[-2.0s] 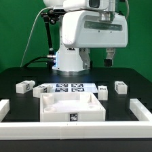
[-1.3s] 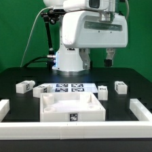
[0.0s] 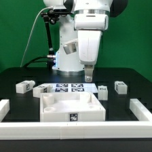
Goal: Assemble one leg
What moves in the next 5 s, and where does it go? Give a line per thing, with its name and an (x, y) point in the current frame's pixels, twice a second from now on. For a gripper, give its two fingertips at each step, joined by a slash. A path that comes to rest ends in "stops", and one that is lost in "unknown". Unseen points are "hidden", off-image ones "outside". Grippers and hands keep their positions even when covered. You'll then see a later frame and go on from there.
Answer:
white square tabletop: (72, 107) (72, 107) (72, 107) (72, 107) (72, 107) (72, 107) (65, 108) (70, 109) (95, 110) (109, 113) (109, 113)
gripper: (89, 81)/(90, 77) (87, 84)/(85, 79) (78, 90)/(76, 84) (67, 96)/(67, 89) (65, 103)/(66, 95) (65, 101)/(66, 97) (65, 99)/(65, 98) (71, 99)/(71, 99) (93, 101)/(93, 100) (102, 104)/(101, 103) (102, 105)/(100, 101)

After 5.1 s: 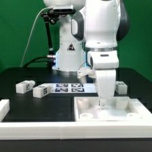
gripper: (102, 106)/(100, 101) (103, 107)/(100, 99) (103, 87)/(101, 82) (100, 83)/(101, 78) (104, 84)/(118, 80) (112, 83)/(131, 80) (112, 83)/(131, 80) (112, 82)/(130, 80) (113, 82)/(130, 80) (113, 87)/(130, 85) (115, 87)/(127, 86)

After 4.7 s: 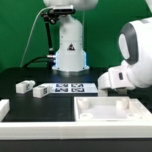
white table leg with tags: (121, 87) (121, 87) (121, 86) (121, 65) (123, 69) (124, 72) (127, 75) (137, 78) (137, 83) (136, 92) (136, 100)
gripper: (113, 87)/(130, 85) (118, 87)/(125, 86) (118, 85)/(125, 84) (118, 64)/(126, 63) (119, 68)/(127, 67) (121, 66)/(130, 65) (121, 71)/(130, 70) (130, 72)/(140, 70) (130, 78)/(141, 77) (129, 90)/(140, 88) (128, 97)/(139, 95)

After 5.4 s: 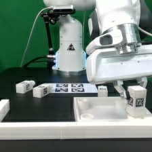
gripper: (129, 99)/(139, 97) (123, 100)/(145, 96) (122, 95)/(146, 91) (126, 94)/(150, 89) (126, 97)/(150, 91) (128, 97)/(148, 92) (130, 96)/(143, 94) (127, 95)/(139, 96) (128, 94)/(137, 96) (123, 93)/(150, 95) (122, 98)/(151, 98)

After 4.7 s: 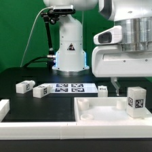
gripper: (124, 95)/outside (121, 99)/(149, 97) (129, 99)/(143, 98) (128, 98)/(140, 99) (129, 98)/(140, 100) (124, 98)/(147, 101) (124, 98)/outside (126, 97)/outside (123, 98)/(150, 95) (127, 99)/(145, 95) (131, 98)/(143, 97)

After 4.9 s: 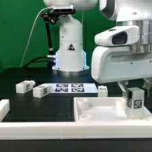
gripper: (131, 98)/(142, 96) (129, 98)/(142, 99) (130, 97)/(139, 100) (123, 96)/(148, 100) (122, 98)/(151, 98) (126, 98)/(150, 94) (132, 97)/(143, 95) (130, 97)/(143, 97) (131, 96)/(142, 98) (127, 95)/(147, 99) (124, 96)/outside

